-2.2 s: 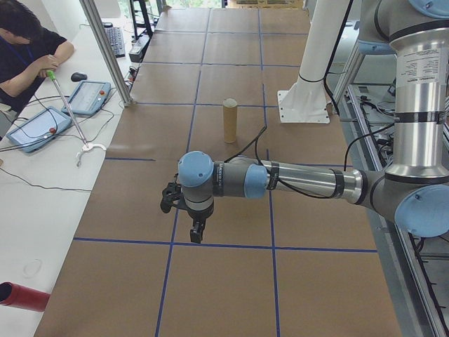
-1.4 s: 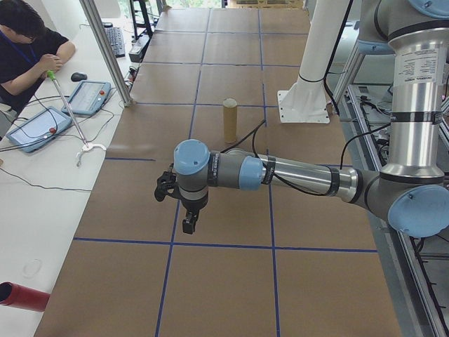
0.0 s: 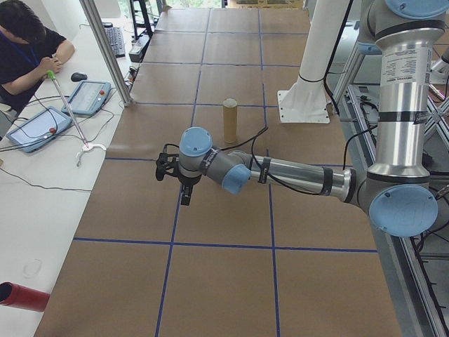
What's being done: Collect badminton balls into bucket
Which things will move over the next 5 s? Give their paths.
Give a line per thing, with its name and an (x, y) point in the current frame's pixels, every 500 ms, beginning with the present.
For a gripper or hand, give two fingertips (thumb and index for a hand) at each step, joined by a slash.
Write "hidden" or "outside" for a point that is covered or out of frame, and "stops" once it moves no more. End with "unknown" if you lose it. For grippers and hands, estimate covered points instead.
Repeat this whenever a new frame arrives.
black robot gripper: (184, 205)/(187, 201) (203, 194)/(206, 190) (221, 184)/(225, 180) (222, 179)/(226, 175) (219, 176)/(223, 172) (218, 175)/(222, 170) (217, 175)/(221, 170) (217, 174)/(220, 170) (218, 173)/(221, 170) (222, 170)/(225, 168) (227, 162)/(230, 159)

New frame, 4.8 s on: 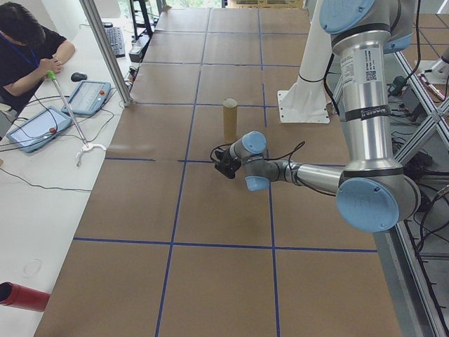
white shuttlecock: hidden (232, 149) (233, 141) (232, 119) (231, 101) (230, 97) (230, 94) (230, 94) (230, 98) (230, 103) (230, 104)
black robot gripper: (224, 169)/(227, 166) (231, 154)/(233, 151) (234, 140)/(237, 137) (232, 117)/(234, 115) (229, 100)/(231, 97) (228, 97)/(231, 94) (228, 94)/(231, 91) (228, 94)/(230, 91) (229, 95)/(229, 91) (232, 96)/(226, 91) (224, 96)/(221, 91)

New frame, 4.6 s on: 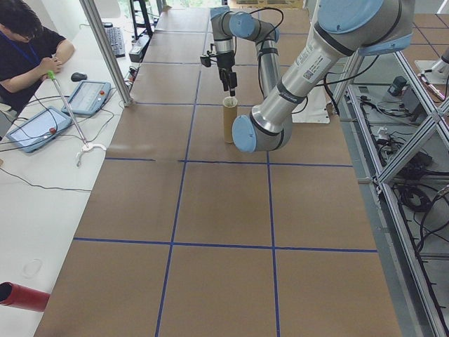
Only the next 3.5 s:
black robot gripper: (232, 96)/(226, 91) (221, 96)/(219, 91) (211, 101)/(212, 96) (207, 149)/(208, 145) (202, 198)/(205, 193) (199, 242)/(202, 237) (205, 245)/(207, 240) (211, 248)/(212, 243)
human hand on the left: (54, 60)/(58, 65) (54, 59)/(58, 64) (53, 58)/(57, 63) (50, 58)/(54, 63) (47, 58)/(51, 63) stops

